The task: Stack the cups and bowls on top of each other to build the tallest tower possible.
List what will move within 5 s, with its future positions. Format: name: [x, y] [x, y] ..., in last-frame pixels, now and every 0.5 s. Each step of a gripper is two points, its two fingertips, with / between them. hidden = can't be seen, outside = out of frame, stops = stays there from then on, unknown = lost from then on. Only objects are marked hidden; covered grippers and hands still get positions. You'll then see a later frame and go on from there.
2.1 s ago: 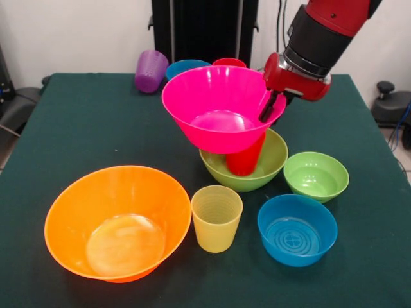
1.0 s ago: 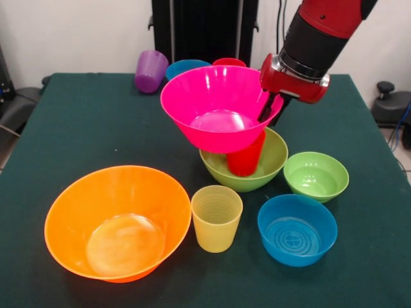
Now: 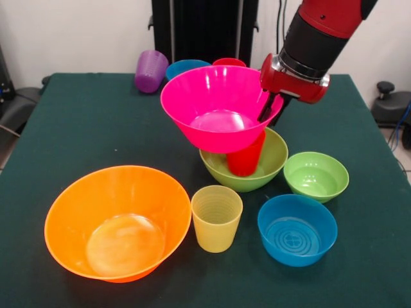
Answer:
large pink bowl: [222, 108] [221, 108] [221, 108] [215, 111] [213, 124] [220, 152] [227, 154] [231, 124] [235, 89] [244, 85] [246, 86]
red cup: [244, 148] [244, 148] [244, 148] [242, 149] [241, 149] hidden hidden hidden [231, 136] [234, 135] [235, 135]
medium green bowl: [243, 158] [243, 158] [243, 158] [243, 158] [243, 158] hidden hidden hidden [238, 147] stops
yellow cup: [216, 218] [216, 218] [216, 218] [216, 218] [219, 227] [226, 250] [230, 275] stops
gripper: [267, 124]/[267, 124] [267, 124]/[267, 124] [266, 124]/[266, 124] [266, 124]/[266, 124] [257, 129]/[257, 129] [265, 152]/[265, 152] [278, 155]/[278, 155] [281, 137]/[281, 137] [282, 94]/[282, 94] [288, 91]/[288, 91] [292, 95]/[292, 95]

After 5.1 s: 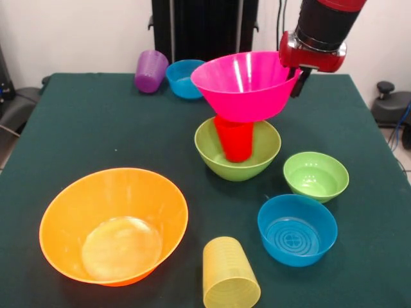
large pink bowl: [246, 86] [229, 50] [223, 32] [219, 52] [215, 87] [215, 91] [218, 90] [221, 90] [223, 89] [225, 91] [229, 89]
red cup: [235, 135] [240, 137] [243, 138] [243, 138] [243, 139] [241, 141] stops
gripper: [291, 95]/[291, 95] [280, 60]/[280, 60] [277, 24]/[277, 24] [270, 46]/[270, 46] [263, 85]/[263, 85] [261, 95]/[261, 95] [262, 95]/[262, 95] [266, 98]/[266, 98] [267, 102]/[267, 102] [268, 100]/[268, 100] [275, 84]/[275, 84]

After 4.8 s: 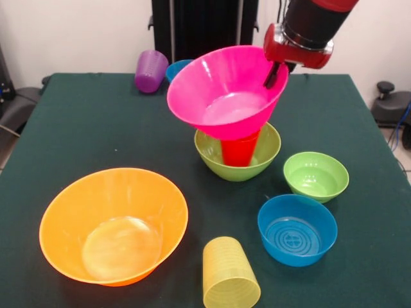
large pink bowl: [228, 92] [231, 84] [233, 97] [230, 96] [229, 95] [227, 95] [227, 96] [229, 97] [228, 99] [223, 100] [222, 102]
red cup: [240, 142] [240, 142] [239, 144] [229, 143] [227, 142] [226, 142] [225, 143] [226, 144] [225, 144] [225, 144] [229, 144]
gripper: [272, 90]/[272, 90] [278, 80]/[278, 80] [279, 91]/[279, 91] [275, 108]/[275, 108] [273, 108]/[273, 108] [272, 108]/[272, 108] [272, 111]/[272, 111] [275, 117]/[275, 117] [275, 120]/[275, 120] [269, 122]/[269, 122] [269, 121]/[269, 121]

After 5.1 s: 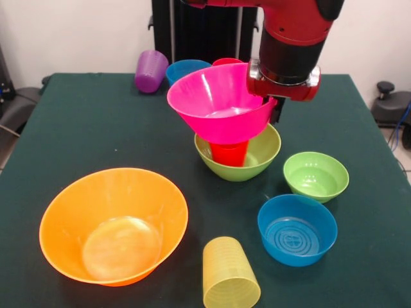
large pink bowl: [222, 103] [221, 104] [215, 105] [219, 105] [230, 104] stops
red cup: [229, 144] [233, 145] [231, 144] [234, 145] [238, 145] [237, 144] stops
gripper: [270, 121]/[270, 121] [272, 120]/[272, 120] [264, 121]/[264, 121] [266, 121]/[266, 121] [282, 118]/[282, 118] [282, 119]/[282, 119] [277, 120]/[277, 120] stops

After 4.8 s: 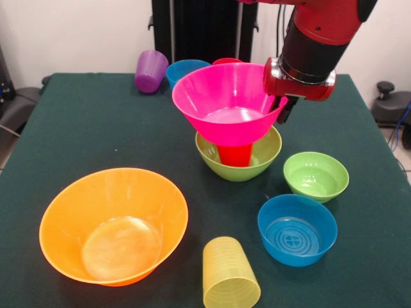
large pink bowl: [230, 103] [233, 103] [243, 103] [250, 134] [250, 133] [243, 128] [233, 124] [229, 122] [227, 103] [225, 90] [221, 86]
red cup: [234, 144] [234, 144] [230, 144] hidden hidden hidden hidden hidden [237, 133] stops
gripper: [278, 121]/[278, 121] [280, 123]/[277, 123] [293, 142]/[270, 139] [296, 144]/[273, 142] [294, 140]/[272, 138] [293, 134]/[271, 132] [283, 128]/[280, 128] [280, 127]/[280, 127] [278, 115]/[278, 115] [277, 92]/[277, 92] [272, 89]/[272, 89]

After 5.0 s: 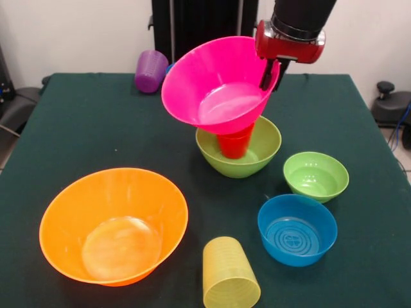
large pink bowl: [220, 85] [216, 90] [205, 90] [192, 105] [186, 116] [201, 98] [220, 89] stops
red cup: [234, 133] [234, 133] [234, 134] [228, 135] [225, 137] [238, 135] [236, 135] [235, 135] [232, 135] stops
gripper: [270, 89]/[270, 89] [264, 90]/[264, 90] [250, 105]/[250, 105] [238, 116]/[238, 116] [229, 124]/[229, 124] [247, 105]/[247, 105] [268, 92]/[268, 92] [268, 93]/[268, 93] [265, 105]/[265, 105] [266, 108]/[266, 108] [265, 108]/[265, 108]

